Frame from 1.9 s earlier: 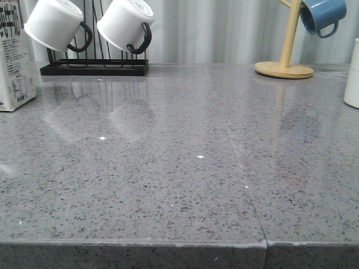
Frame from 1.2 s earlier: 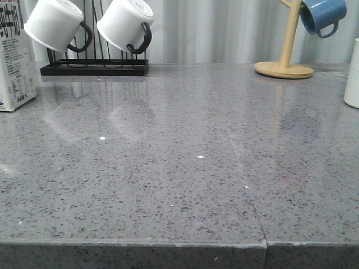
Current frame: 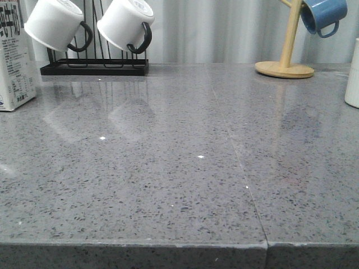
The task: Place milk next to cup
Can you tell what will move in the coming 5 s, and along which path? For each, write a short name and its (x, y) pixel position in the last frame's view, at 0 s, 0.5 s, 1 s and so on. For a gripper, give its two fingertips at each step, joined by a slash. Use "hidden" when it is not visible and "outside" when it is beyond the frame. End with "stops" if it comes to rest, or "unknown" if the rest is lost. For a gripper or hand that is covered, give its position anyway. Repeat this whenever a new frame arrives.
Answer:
white HOME mug: (355, 75) (355, 75) (355, 75) (357, 78) (324, 51) (245, 52) (233, 72) (231, 76) stops
robot's right gripper: outside outside outside outside outside (259, 57)/(261, 57) (252, 74)/(257, 73) (268, 69)/(280, 68) outside outside outside

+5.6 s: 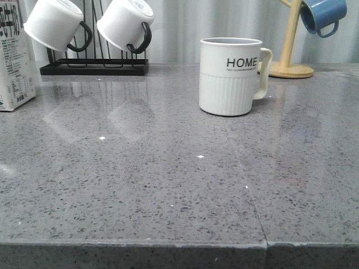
blue and white milk carton: (12, 56) (12, 56) (35, 49) (72, 38) (109, 27) (162, 52) (167, 53) (169, 53) stops
robot's left gripper: outside outside outside outside/(7, 28) outside (154, 19)/(186, 13) (157, 21)/(192, 14) (155, 28)/(196, 19) (132, 2)/outside outside outside

